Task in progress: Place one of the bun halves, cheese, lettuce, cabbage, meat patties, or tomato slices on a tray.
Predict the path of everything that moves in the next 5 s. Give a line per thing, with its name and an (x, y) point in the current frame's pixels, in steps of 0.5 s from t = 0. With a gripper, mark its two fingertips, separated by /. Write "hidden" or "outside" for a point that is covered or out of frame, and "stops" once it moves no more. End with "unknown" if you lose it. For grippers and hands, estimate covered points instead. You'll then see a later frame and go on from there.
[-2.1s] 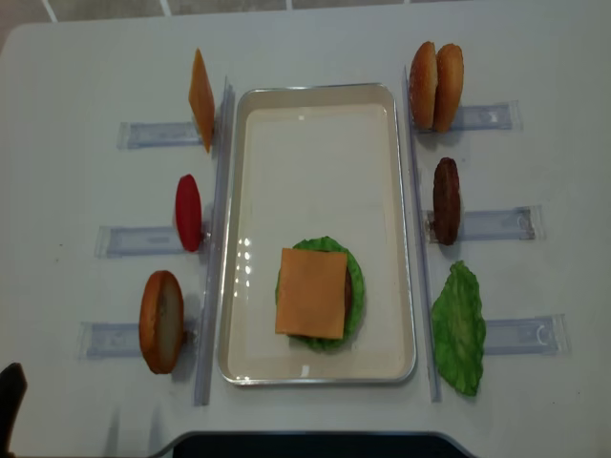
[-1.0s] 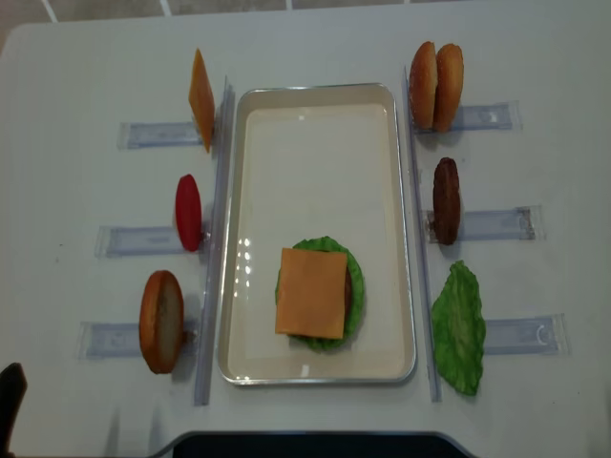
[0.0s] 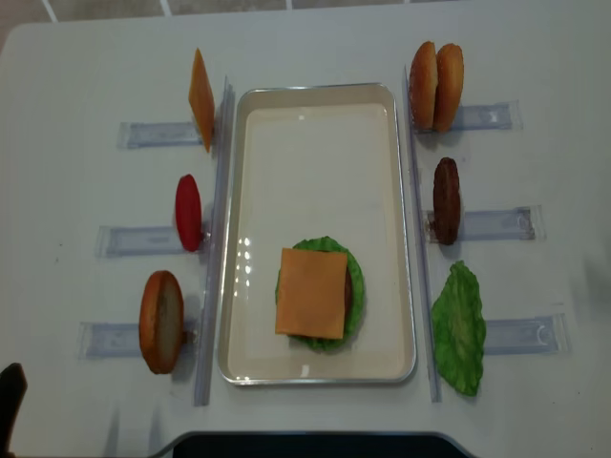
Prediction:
right gripper: outside (600, 103)/(609, 107) (538, 56)/(596, 59) (470, 47)/(530, 49) (391, 53)/(448, 54) (384, 63)/(438, 63) (393, 69)/(445, 68) (399, 70)/(450, 68) (395, 93)/(441, 91) (411, 94)/(431, 93) (409, 93)/(429, 91)

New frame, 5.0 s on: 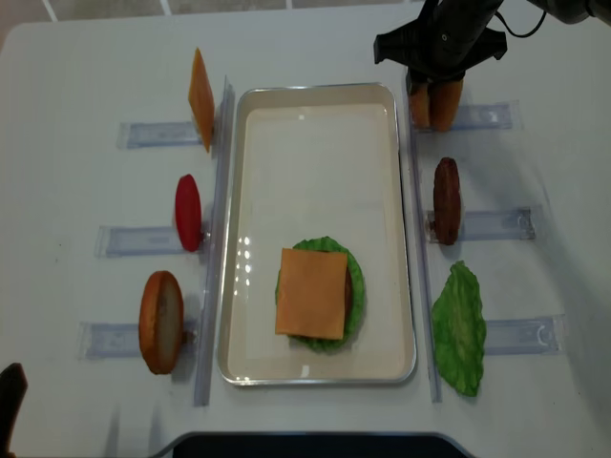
sesame top bun half: (421, 84) (401, 68) (339, 117) (300, 236) (282, 285) (290, 275) (297, 268) (301, 275) (308, 276) (316, 283) (318, 284)
right gripper: (411, 94)/(431, 93) (394, 72)/(415, 74) (335, 124)/(360, 126) (297, 249)/(322, 246) (281, 297)/(306, 293) (292, 283)/(316, 282) (300, 273)/(324, 274) (304, 280)/(325, 281) (310, 285)/(329, 285) (326, 290)/(349, 289) (390, 258)/(420, 264)
left gripper: (18, 364)/(0, 366) (18, 364)/(0, 366) (17, 364)/(0, 366) (10, 364)/(0, 366) (3, 364)/(0, 366) outside outside outside outside outside outside

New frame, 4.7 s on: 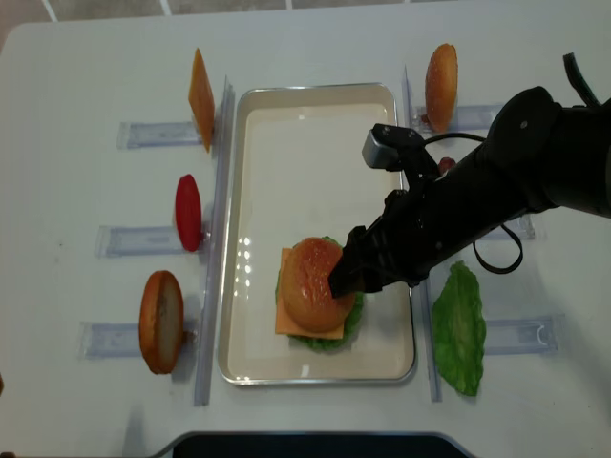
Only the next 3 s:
right gripper: (332, 290)/(359, 289) (423, 240)/(455, 250) (526, 211)/(550, 228) (603, 212)/(609, 230) outside outside outside

